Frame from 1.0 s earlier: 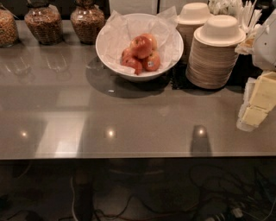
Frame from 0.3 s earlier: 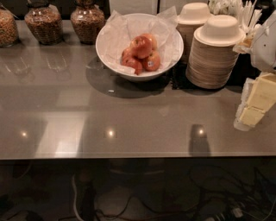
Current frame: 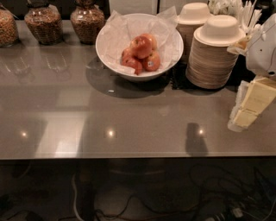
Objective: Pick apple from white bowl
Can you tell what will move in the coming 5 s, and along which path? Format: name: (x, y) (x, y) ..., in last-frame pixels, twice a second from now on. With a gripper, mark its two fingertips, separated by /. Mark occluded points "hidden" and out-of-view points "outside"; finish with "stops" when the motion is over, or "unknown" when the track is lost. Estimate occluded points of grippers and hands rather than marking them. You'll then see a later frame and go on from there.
robot gripper with yellow fingers: (234, 129)/(229, 50) (207, 117)/(210, 40) (185, 99)/(198, 26) (172, 83)/(185, 15) (160, 73)/(168, 9) (151, 69)/(150, 6) (148, 67)/(142, 5) (149, 67)/(140, 5) (153, 70)/(141, 8) (154, 68)/(142, 16) (154, 67)/(142, 21)

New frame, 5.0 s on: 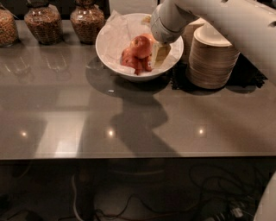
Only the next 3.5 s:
red apple: (141, 47) (141, 47) (141, 47) (141, 47) (141, 47) (143, 46) (145, 45) (147, 44)
robot gripper with yellow fingers: (154, 67)/(142, 21) (153, 66)/(142, 21) (150, 66)/(141, 20) (147, 64)/(140, 22) (144, 60)/(138, 28) (146, 59)/(141, 29) (147, 59)/(143, 31) (149, 59)/(145, 32)

